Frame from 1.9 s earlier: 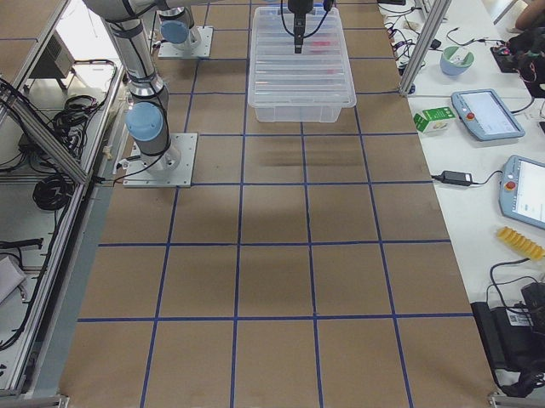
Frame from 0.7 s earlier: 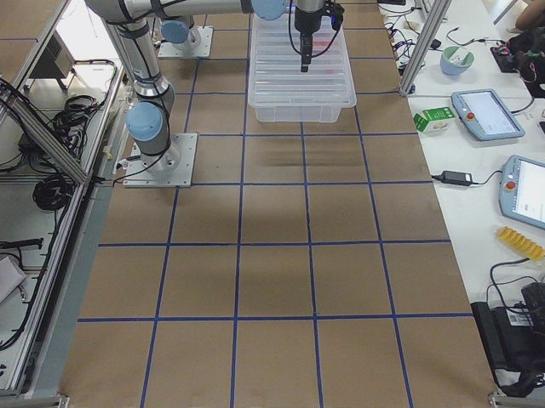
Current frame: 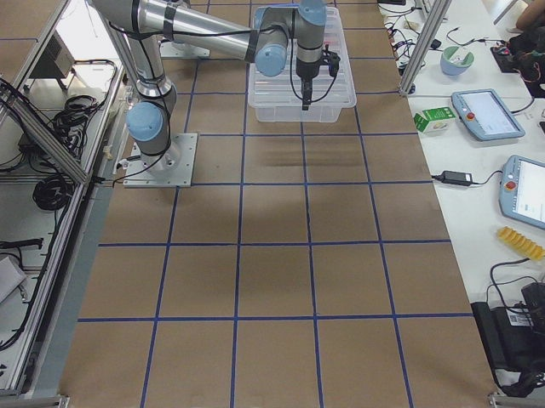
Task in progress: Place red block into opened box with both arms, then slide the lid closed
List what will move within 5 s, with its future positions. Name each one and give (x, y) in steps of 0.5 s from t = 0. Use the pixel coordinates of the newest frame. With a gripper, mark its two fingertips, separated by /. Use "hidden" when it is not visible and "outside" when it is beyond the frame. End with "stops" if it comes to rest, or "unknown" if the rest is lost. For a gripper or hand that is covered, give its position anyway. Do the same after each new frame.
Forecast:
clear plastic box lid: (301, 58) (301, 60) (301, 62) (302, 68) (302, 77) (302, 85) stops
robot's left gripper: outside outside outside (300, 6)/(295, 13) (299, 13)/(295, 19) (297, 19)/(293, 24) (296, 22)/(294, 25) (302, 7)/(301, 9) outside outside (297, 12)/(297, 16)
robot's right gripper: (304, 93)/(305, 110) (303, 101)/(303, 117) (302, 110)/(303, 125) (302, 116)/(304, 130) (303, 127)/(304, 142) (303, 137)/(302, 153) (303, 136)/(303, 152) (309, 130)/(308, 146) (314, 90)/(313, 108) (307, 57)/(305, 75) (306, 56)/(303, 74)

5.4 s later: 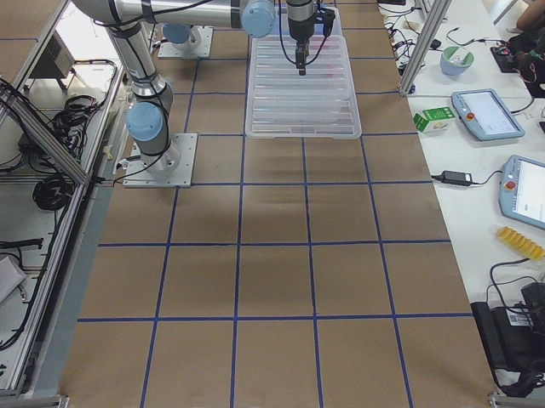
robot's left gripper: (291, 23)/(292, 27) (287, 34)/(288, 38) (285, 43)/(285, 47) (288, 39)/(289, 46) (295, 10)/(296, 20) outside outside stops
robot's right gripper: (306, 57)/(303, 74) (305, 57)/(303, 75) (306, 58)/(303, 75) (305, 58)/(302, 75) (305, 58)/(302, 75) (305, 60)/(302, 77) (307, 77)/(305, 95) (300, 114)/(300, 135) (295, 138)/(295, 157) (291, 145)/(291, 163) (293, 138)/(294, 157)

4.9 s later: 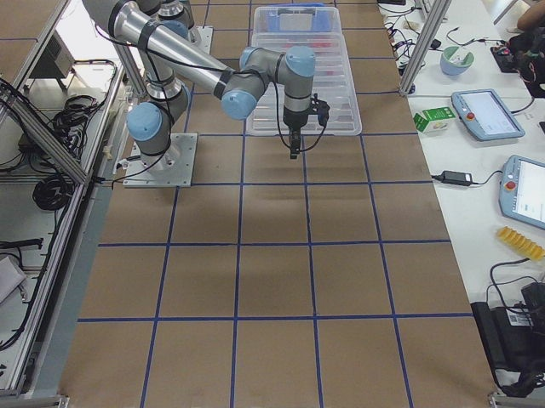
clear plastic box lid: (302, 82) (302, 70) (301, 58) (301, 56) stops
robot's right gripper: (293, 140)/(294, 158) (296, 126)/(298, 144) (297, 111)/(299, 128) (297, 103)/(299, 119) (304, 93)/(306, 109) (303, 56)/(304, 72) (298, 45)/(298, 61) stops

